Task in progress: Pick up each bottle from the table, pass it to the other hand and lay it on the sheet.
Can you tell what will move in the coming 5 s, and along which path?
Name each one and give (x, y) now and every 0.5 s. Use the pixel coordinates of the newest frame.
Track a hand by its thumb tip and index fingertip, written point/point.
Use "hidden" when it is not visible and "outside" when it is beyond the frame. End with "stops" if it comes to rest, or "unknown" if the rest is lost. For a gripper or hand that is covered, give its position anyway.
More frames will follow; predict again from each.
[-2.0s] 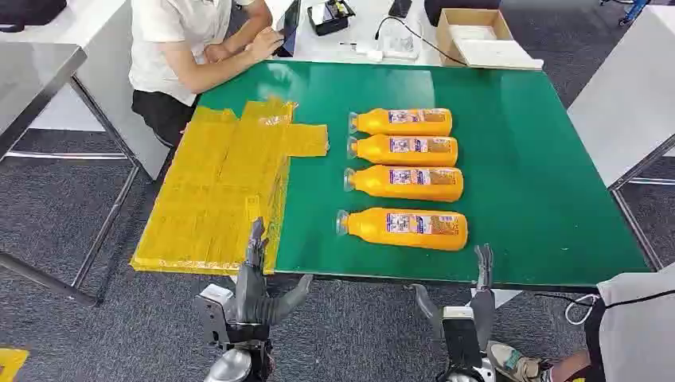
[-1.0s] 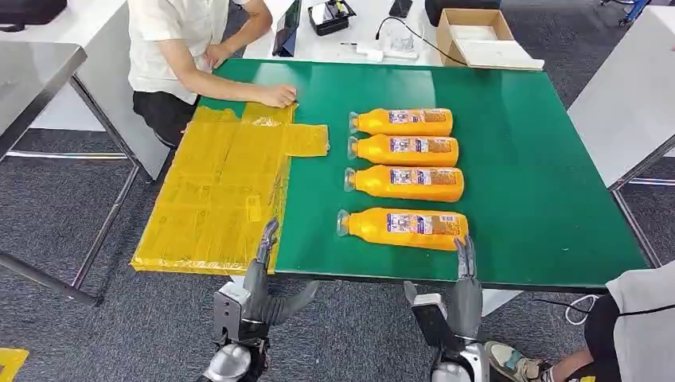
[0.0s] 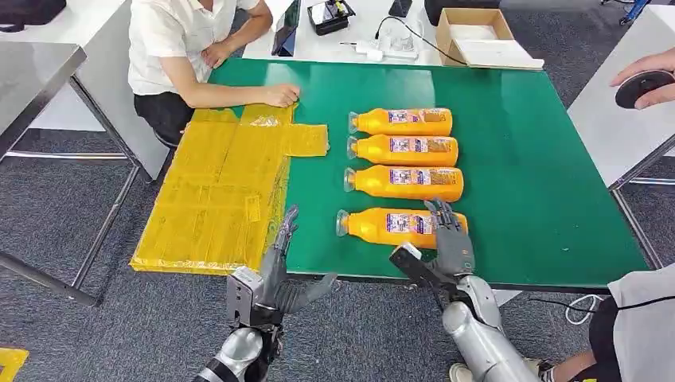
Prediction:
orange detergent bottle: (405, 228) (405, 226) (398, 223) (382, 216) (378, 214) (340, 229) (326, 235) (314, 241) (307, 244) (303, 243) (281, 230)
round black and white scanner: (646, 89) (666, 87) (671, 90) hidden hidden hidden hidden hidden hidden hidden hidden
left robot hand: (334, 275)/(295, 208) (336, 273)/(297, 207) (331, 274)/(293, 209) (323, 270)/(284, 208) (306, 252)/(262, 203) (324, 265)/(292, 212) (327, 266)/(293, 219) (327, 265)/(293, 226) (319, 260)/(289, 229) (309, 255)/(285, 226) (291, 237)/(256, 215)
right robot hand: (402, 255)/(427, 202) (394, 252)/(418, 199) (389, 248)/(407, 198) (384, 241)/(385, 201) (372, 241)/(391, 204) (346, 261)/(356, 216) (335, 269)/(343, 222) (325, 275)/(331, 227) (317, 276)/(324, 229) (309, 276)/(319, 228) (304, 277)/(318, 215)
seated person's resting hand (right in image): (204, 51)/(208, 65) (206, 52)/(210, 66) (216, 54)/(218, 68) (219, 56)/(221, 73) (212, 55)/(216, 71) stops
standing person's hand with red bracelet: (636, 104)/(612, 83) (663, 104)/(645, 81) (670, 94)/(661, 73) (673, 72)/(667, 61) outside outside outside outside outside outside outside

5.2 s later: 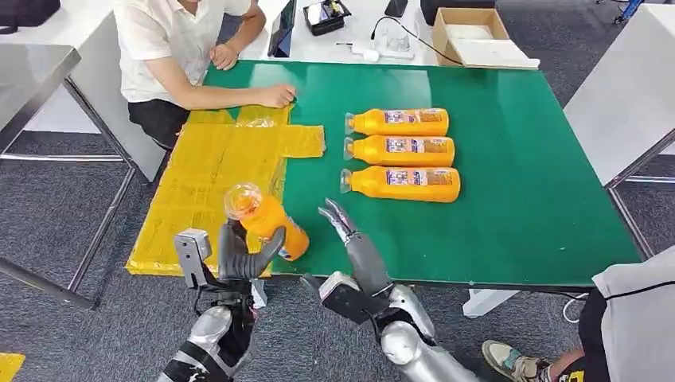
orange detergent bottle: (269, 223) (234, 203) (231, 203) (233, 209) (235, 212) (236, 214) (238, 216) (236, 204) (232, 188) (228, 171) (247, 119)
orange detergent bottle: (403, 184) (403, 184) (403, 184) (403, 184) (403, 184) (404, 184) (405, 184) (407, 194) (411, 209) (414, 224) (412, 223)
round black and white scanner: hidden (623, 141) (611, 136) (594, 129) hidden hidden hidden hidden hidden (626, 73) (621, 63)
left robot hand: (283, 228)/(242, 210) (263, 218)/(227, 181) (263, 218)/(240, 182) (266, 221)/(257, 191) (264, 214)/(251, 184) (256, 198)/(227, 163) (249, 182)/(202, 143) (248, 194)/(195, 151) (249, 217)/(194, 169) (251, 240)/(193, 188) (272, 238)/(217, 183)
right robot hand: (303, 278)/(320, 209) (314, 282)/(323, 206) (303, 288)/(312, 207) (283, 294)/(298, 209) (279, 297)/(300, 212) (287, 296)/(316, 215) (296, 296)/(332, 219) (336, 289)/(371, 216) (388, 280)/(418, 211) (440, 271)/(465, 206) (420, 256)/(444, 202)
seated person's working hand (left in image): (291, 90)/(294, 98) (291, 90)/(294, 98) (291, 90)/(295, 99) (291, 91)/(295, 100) (301, 104)/(306, 115) (320, 126)/(327, 141) (339, 149)/(347, 168) (320, 157)/(322, 179) (288, 160)/(282, 183) (256, 163)/(241, 188) (268, 112)/(257, 135)
standing person's hand with red bracelet: outside (612, 97)/(586, 107) (598, 96)/(573, 106) (578, 94)/(554, 104) outside outside outside outside outside (624, 89)/(589, 74) (614, 80)/(585, 62)

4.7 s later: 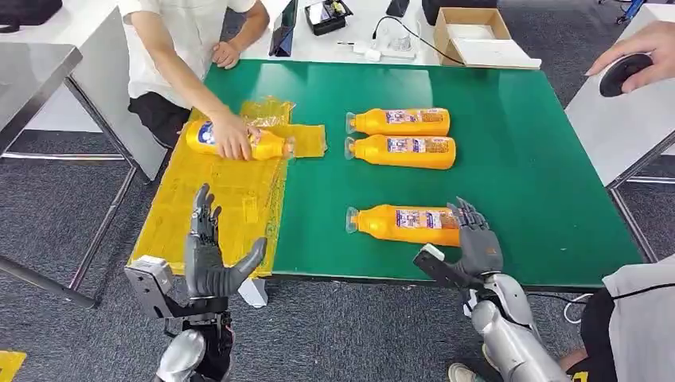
orange detergent bottle: (238, 141) (255, 99) (257, 100) (259, 97) stops
orange detergent bottle: (415, 225) (410, 222) (411, 223) (410, 216) (411, 209) (386, 211) (348, 208) (316, 214) (286, 223) (263, 222) (250, 206)
round black and white scanner: (625, 73) (618, 54) (606, 62) (593, 77) (619, 61) hidden hidden hidden hidden hidden hidden
left robot hand: (263, 240)/(207, 185) (280, 237)/(227, 181) (285, 245)/(235, 187) (288, 245)/(239, 187) (289, 245)/(242, 187) (288, 246)/(244, 193) (308, 264)/(278, 208) (308, 258)/(279, 212) (301, 245)/(269, 213) (290, 232)/(259, 206) (273, 218)/(249, 187)
right robot hand: (425, 262)/(448, 205) (416, 251)/(440, 199) (422, 246)/(448, 193) (427, 243)/(448, 199) (433, 241)/(449, 204) (408, 248)/(422, 210) (370, 253)/(384, 208) (342, 263)/(354, 213) (317, 275)/(327, 220) (303, 286)/(306, 226) (304, 294)/(295, 228)
seated person's working hand (left in image): (260, 134)/(249, 158) (274, 93)/(264, 115) (280, 92)/(274, 116) (287, 113)/(285, 129) (291, 125)/(289, 136) (288, 120)/(286, 132) stops
seated person's resting hand (right in image): (214, 47)/(216, 63) (214, 49)/(217, 62) (214, 50)/(216, 64) (179, 92)/(184, 108) (152, 115)/(157, 130) (139, 110)/(146, 122) outside outside outside outside outside
standing person's hand with red bracelet: (623, 89)/(586, 74) (606, 72)/(584, 52) (594, 80)/(579, 65) (582, 90)/(568, 77) (616, 63)/(591, 65) outside outside outside outside outside outside

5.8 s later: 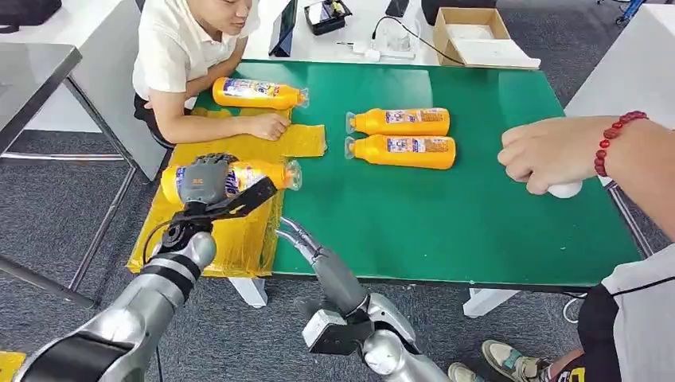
orange detergent bottle: (229, 180) (236, 192) (243, 204) (250, 215) (251, 215) (251, 197) (252, 154) (252, 120) stops
orange detergent bottle: (403, 152) (403, 152) (403, 152) (403, 152) (404, 198) (405, 225) (405, 224) (405, 223) (404, 219) stops
round black and white scanner: (558, 164) hidden hidden hidden hidden hidden hidden (645, 45) (634, 44) (623, 47) (611, 55)
left robot hand: (245, 196)/(232, 156) (256, 192)/(238, 153) (267, 189)/(243, 149) (278, 185)/(249, 146) (233, 198)/(178, 159) (214, 209)/(144, 167) (234, 218)/(165, 168) (253, 225)/(186, 168) (266, 226)/(202, 166) (275, 227)/(215, 165) (278, 229)/(221, 167)
right robot hand: (306, 307)/(276, 231) (301, 309)/(275, 236) (295, 311)/(274, 240) (290, 313)/(273, 245) (357, 293)/(370, 232) (402, 276)/(431, 219) (414, 263)/(439, 206) (424, 252)/(445, 197) (426, 246)/(444, 199) stops
seated person's working hand (left in image): (287, 118)/(285, 130) (313, 124)/(311, 136) (339, 129)/(338, 142) (365, 135)/(364, 149) (358, 171)/(359, 187) (342, 179)/(342, 196) (313, 143)/(305, 161) (289, 120)/(278, 137) (290, 142)/(285, 155) (291, 156)/(290, 167) (291, 156)/(290, 167)
standing person's hand with red bracelet: (527, 129)/(503, 138) outside outside outside outside outside outside (640, 58)/(610, 44) (627, 57)/(604, 43) (615, 61)/(595, 46) (603, 69)/(582, 55)

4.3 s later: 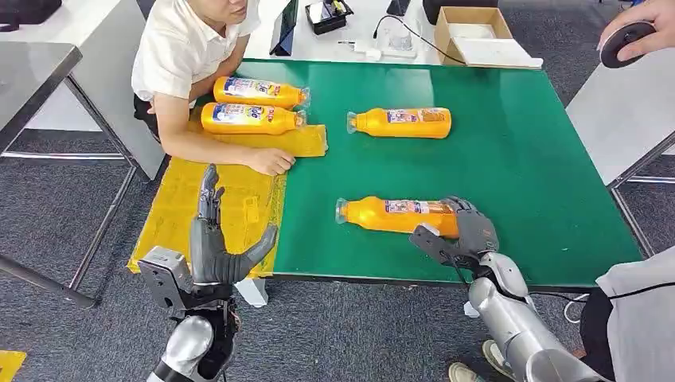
orange detergent bottle: (403, 217) (403, 216) (404, 215) (404, 214) (403, 215) (402, 213) (402, 210) (397, 204) (363, 200) (317, 209) (290, 219)
round black and white scanner: (628, 43) (616, 52) (604, 60) (594, 66) (587, 67) (582, 85) (585, 98) (606, 83) hidden hidden hidden
left robot hand: (274, 227)/(212, 165) (277, 228)/(219, 167) (279, 229)/(225, 169) (281, 229)/(230, 170) (283, 227)/(234, 170) (284, 222)/(237, 167) (285, 217)/(239, 165) (285, 215)/(240, 165) (296, 234)/(259, 181) (308, 260)/(282, 206) (299, 254)/(272, 209)
right robot hand: (427, 243)/(443, 201) (427, 244)/(446, 200) (427, 245)/(449, 200) (425, 245)/(449, 199) (421, 244)/(444, 197) (417, 241)/(434, 197) (414, 237)/(427, 198) (411, 236)/(424, 200) (380, 244)/(391, 201) (336, 261)/(347, 207) (316, 272)/(320, 211)
standing person's hand with red bracelet: (619, 57)/(600, 42) (608, 66)/(587, 51) (596, 75)/(574, 60) (587, 81)/(563, 66) (579, 84)/(555, 68) (573, 101)/(555, 83) (576, 111)/(561, 96) (598, 91)/(575, 91) outside outside outside

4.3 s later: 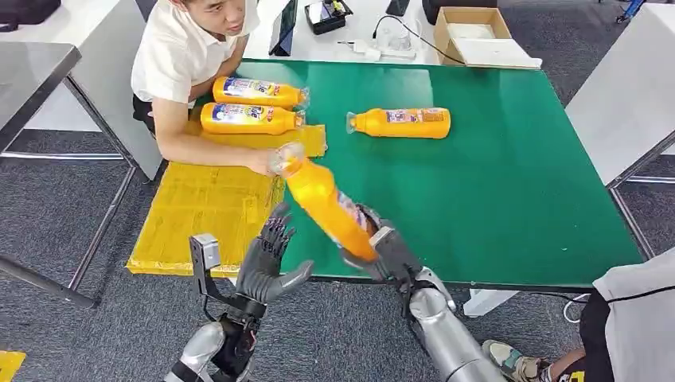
orange detergent bottle: (328, 205) (301, 215) (273, 225) (244, 231) (200, 212) (216, 191) (234, 199) (248, 210) (268, 214) stops
orange detergent bottle: (401, 122) (401, 122) (401, 122) (401, 122) (401, 122) (401, 122) (401, 122) (402, 123) (402, 123) (401, 156) (400, 197)
round black and white scanner: hidden hidden hidden hidden hidden (605, 198) (573, 183) (611, 161) (646, 111) hidden hidden
left robot hand: (312, 263)/(286, 205) (303, 256)/(276, 208) (293, 250)/(266, 211) (281, 242)/(249, 211) (245, 216)/(227, 188) (218, 215)/(207, 165) (244, 219)/(231, 174) (257, 224)/(249, 186) (297, 224)/(280, 177) (294, 220)/(267, 171) (280, 216)/(242, 166)
right robot hand: (344, 256)/(358, 206) (324, 267)/(331, 210) (305, 278)/(304, 213) (292, 290)/(297, 217) (289, 311)/(287, 238) (289, 320)/(258, 251) (264, 330)/(227, 257) (257, 337)/(217, 262) (257, 338)/(218, 259) (263, 335)/(247, 252) (271, 333)/(282, 243)
seated person's working hand (left in image): (290, 156)/(289, 167) (290, 156)/(289, 166) (290, 155)/(289, 166) (290, 155)/(289, 166) (260, 113)/(267, 123) (311, 97)/(324, 103) (355, 105)/(368, 107) (362, 110)/(377, 109) (362, 111)/(376, 110) (357, 142)/(370, 145) (351, 180)/(362, 190)
standing person's hand with red bracelet: outside outside outside outside outside (586, 151)/(558, 161) (553, 146)/(528, 155) (621, 117)/(561, 138) (627, 91)/(591, 113) outside outside

